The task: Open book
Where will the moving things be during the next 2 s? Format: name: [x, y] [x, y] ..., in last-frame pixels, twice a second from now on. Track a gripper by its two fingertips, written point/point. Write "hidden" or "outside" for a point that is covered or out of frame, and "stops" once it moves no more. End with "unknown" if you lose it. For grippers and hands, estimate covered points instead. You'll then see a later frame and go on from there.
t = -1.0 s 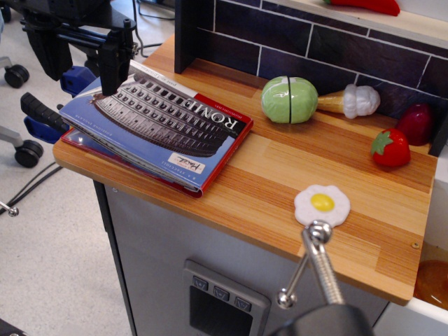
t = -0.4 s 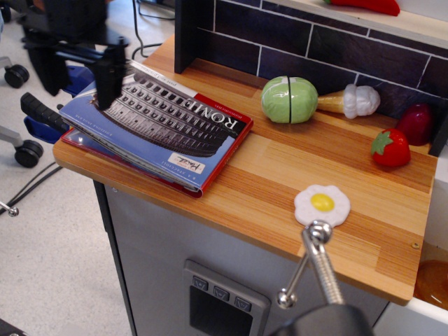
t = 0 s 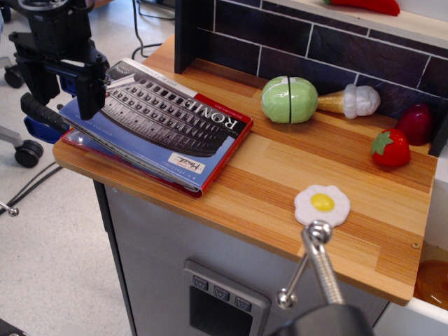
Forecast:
Rome book with Colosseum cover: [157, 127] [157, 127] [157, 127] [159, 117] [171, 118]
black robot gripper: [46, 102]/[90, 118] [57, 93]/[97, 107] [71, 97]/[109, 111] [81, 67]/[128, 78] [174, 38]/[233, 41]

